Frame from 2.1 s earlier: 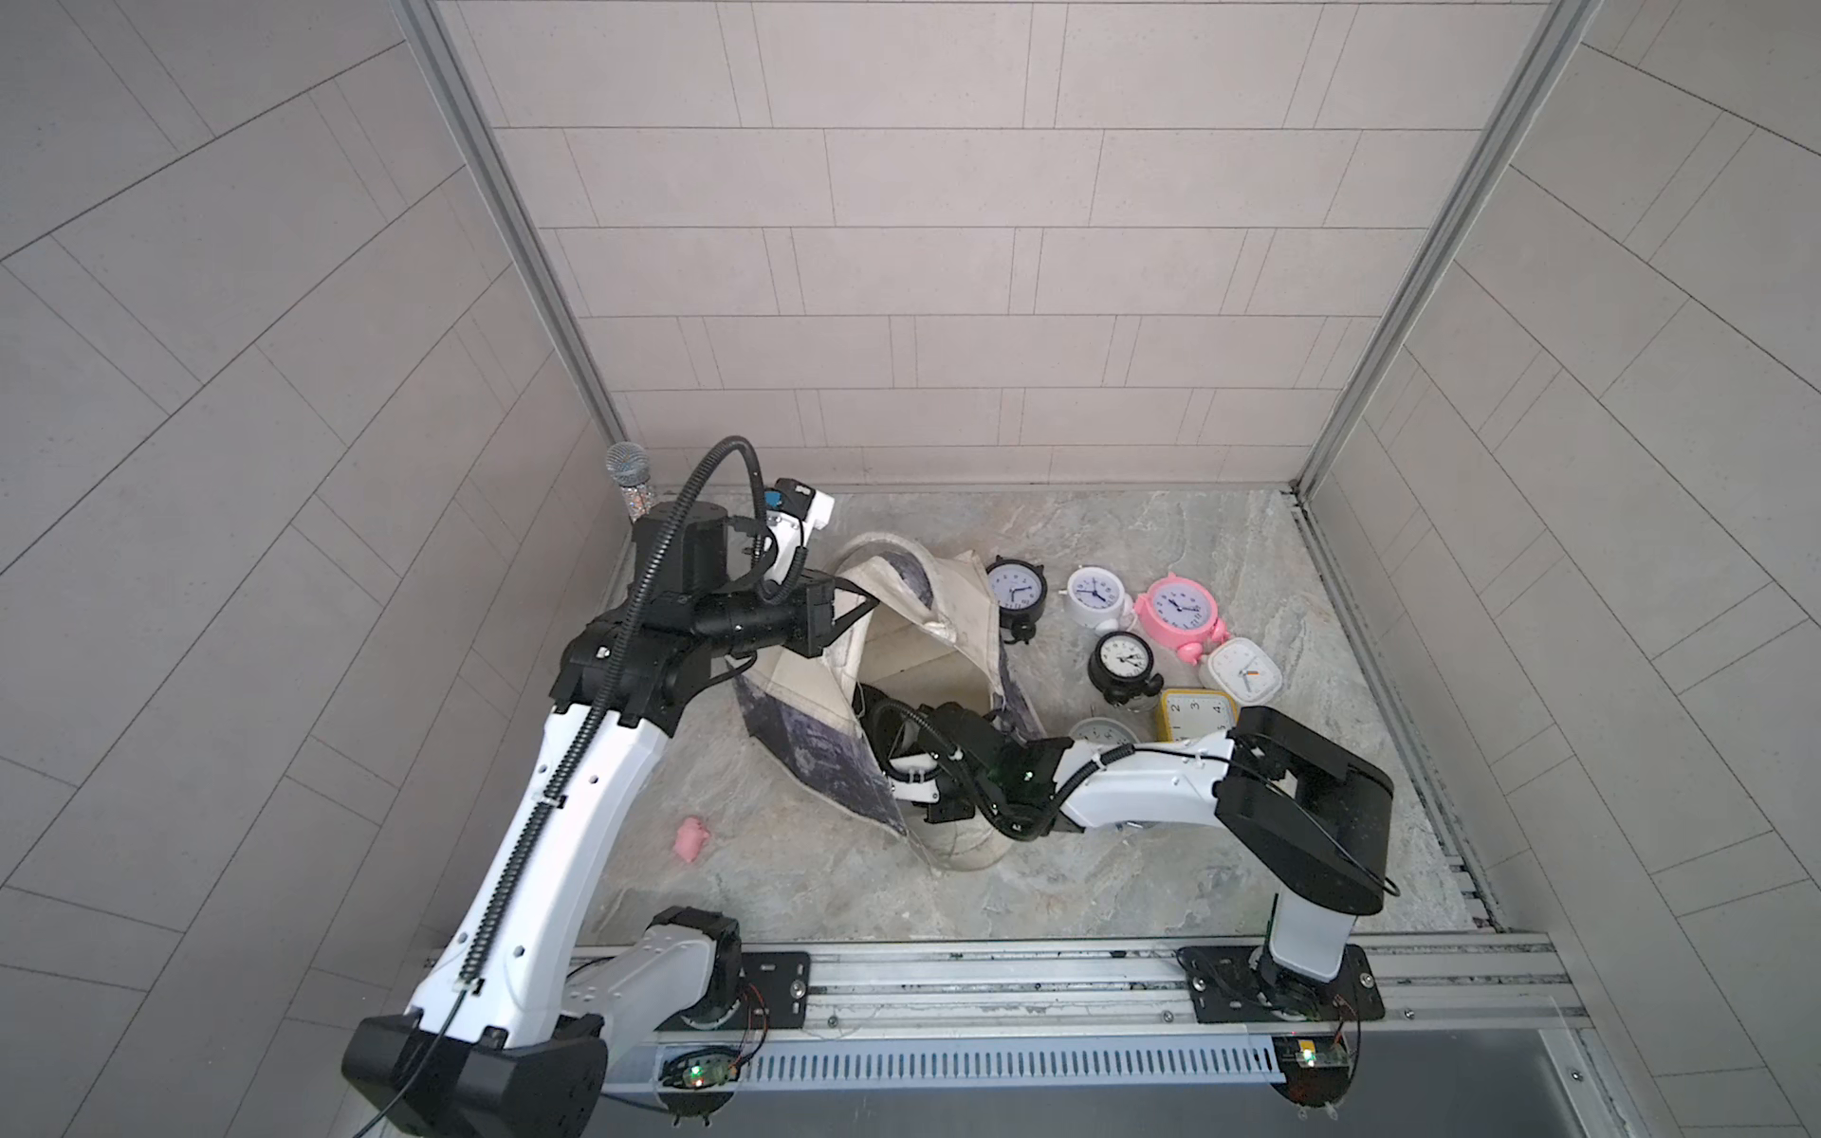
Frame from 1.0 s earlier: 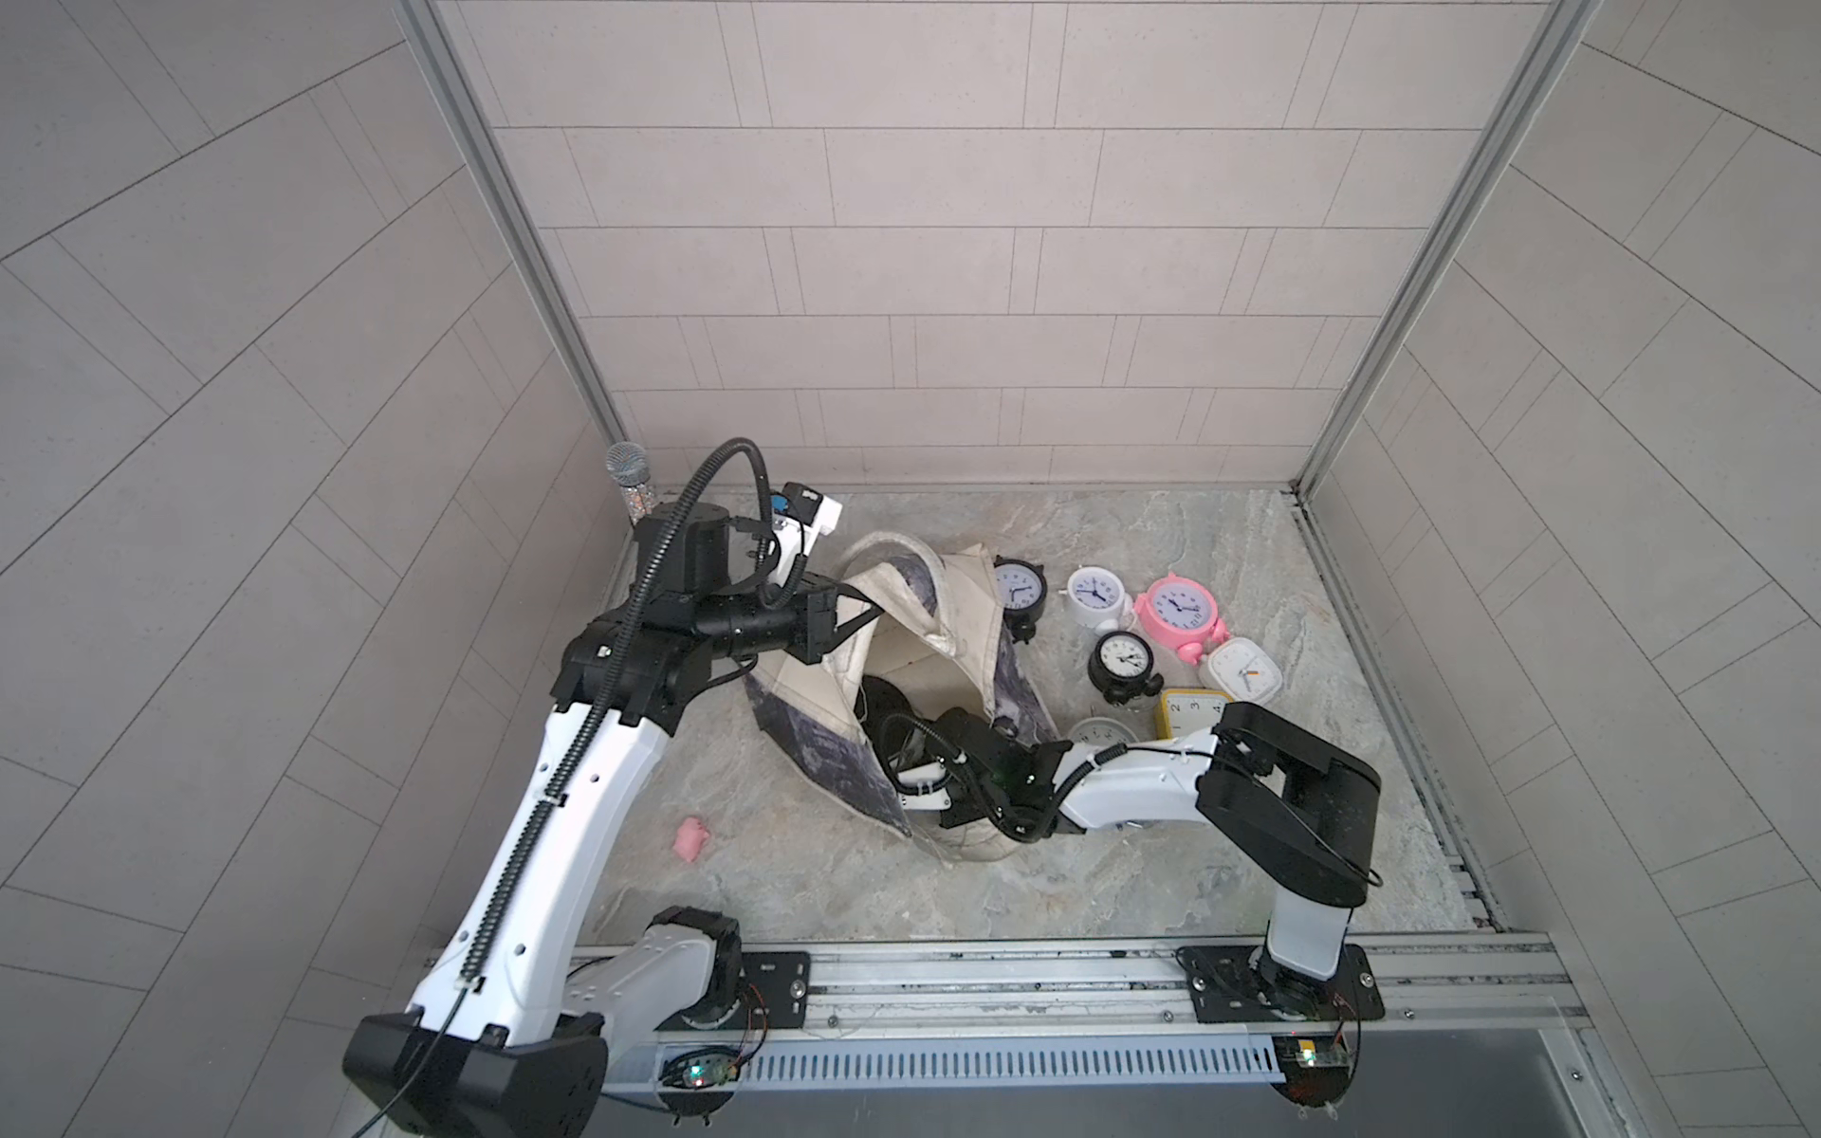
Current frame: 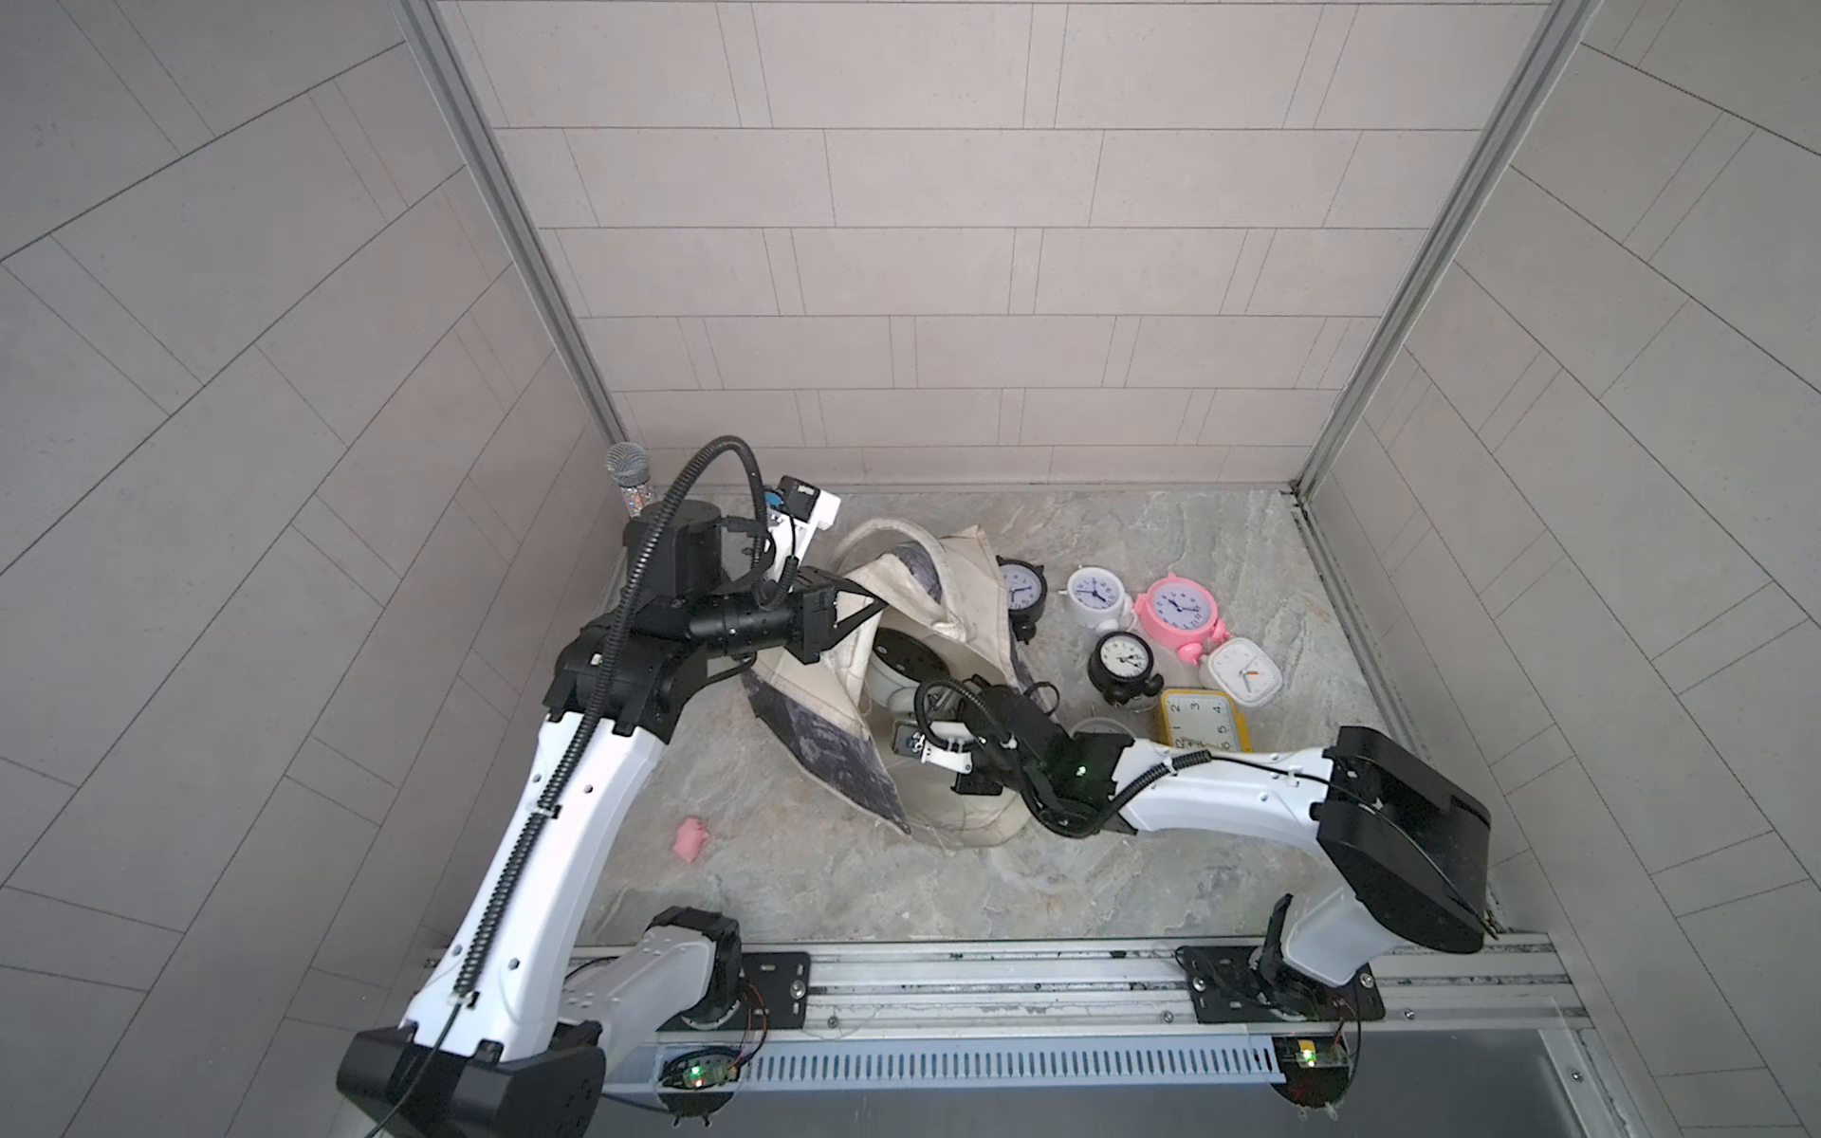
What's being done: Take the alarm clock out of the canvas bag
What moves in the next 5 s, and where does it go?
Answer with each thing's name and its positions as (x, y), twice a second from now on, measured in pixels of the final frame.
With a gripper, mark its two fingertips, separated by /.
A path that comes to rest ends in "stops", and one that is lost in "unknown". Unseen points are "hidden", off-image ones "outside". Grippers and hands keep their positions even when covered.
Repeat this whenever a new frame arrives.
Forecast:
white twin-bell alarm clock: (908, 708) (910, 691) (928, 686) (947, 698) (965, 686) (980, 668) (989, 671) (1005, 664) (1039, 683) (1064, 742) (1035, 788)
beige canvas tote bag: (893, 683) (893, 683) (930, 728) (928, 705) (914, 686) (893, 661) (881, 645) (869, 626) (858, 611) (829, 589) (818, 579)
left gripper: (885, 600)/(885, 606) (888, 600)/(888, 606) (891, 595)/(891, 603) (882, 582)/(882, 590) (868, 557)/(868, 565) (843, 520)/(843, 529) (837, 503)/(837, 511) (824, 496)/(824, 504) (805, 488)/(805, 496) (783, 479)/(783, 488) (770, 473)/(770, 482)
right gripper: (916, 717)/(936, 697) (922, 706)/(939, 686) (947, 697)/(962, 677) (971, 697)/(983, 677) (992, 678)/(1003, 658) (1011, 659)/(1022, 639) (1018, 660)/(1029, 640) (1036, 653)/(1047, 633) (1066, 661)/(1077, 641) (1080, 722)/(1086, 700) (1049, 763)/(1052, 743)

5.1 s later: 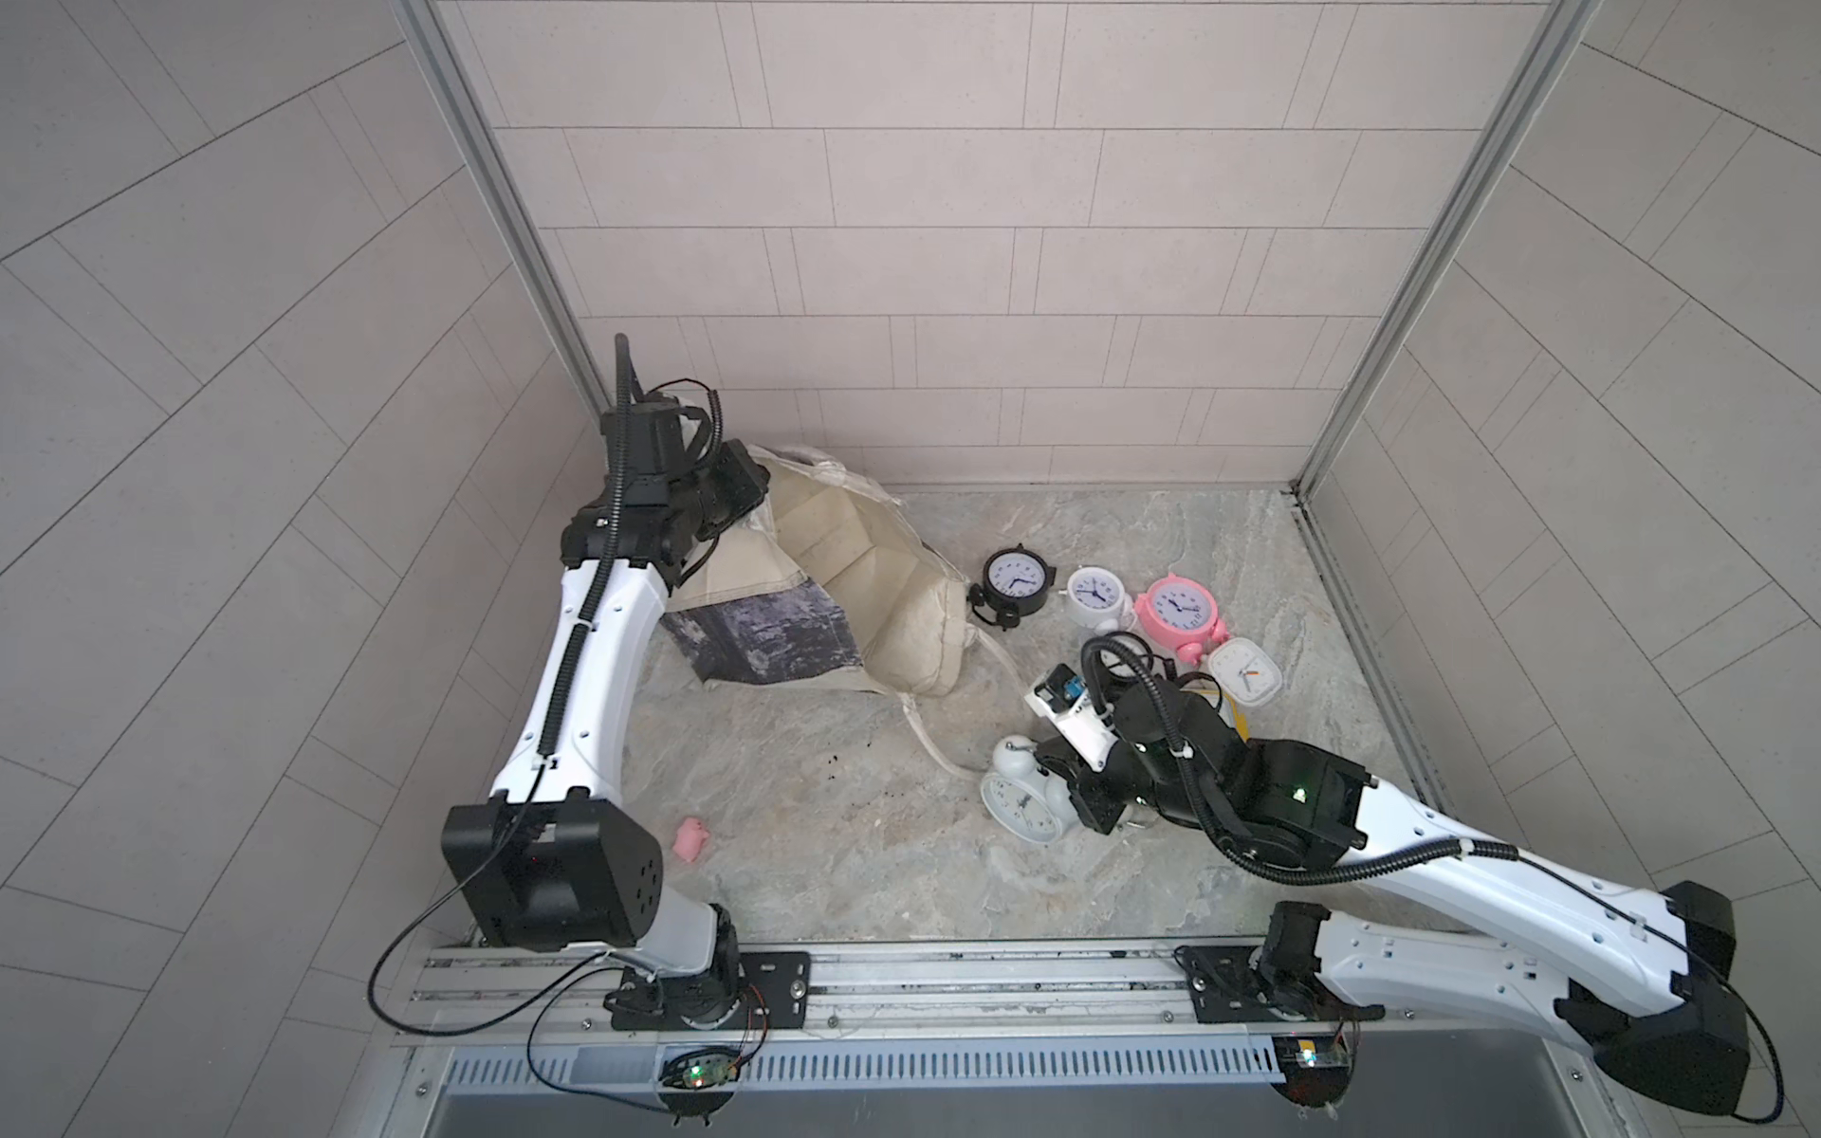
white twin-bell alarm clock: (1030, 794) (1041, 796) (1047, 797) (1030, 836) (1013, 848) stops
beige canvas tote bag: (817, 578) (817, 578) (817, 578) (814, 575) (817, 575) (839, 569) (851, 552) (860, 565) (869, 578) stops
left gripper: (768, 472)/(768, 481) (768, 472)/(768, 481) (768, 469)/(768, 478) (765, 467)/(765, 475) (774, 464)/(774, 472) (808, 450)/(808, 458) (834, 438)/(831, 447) (778, 507)/(789, 515) (722, 576)/(748, 583) (680, 632)/(719, 637) (696, 632)/(741, 637)
right gripper: (1044, 768)/(1047, 748) (1061, 766)/(1062, 746) (1084, 762)/(1081, 743) (1087, 808)/(1087, 785) (1075, 819)/(1073, 794) (1084, 831)/(1064, 794) (1101, 799)/(1075, 754) (1136, 748)/(1135, 718) (1170, 696)/(1195, 683) (1195, 654)/(1241, 654) (1184, 652)/(1232, 652)

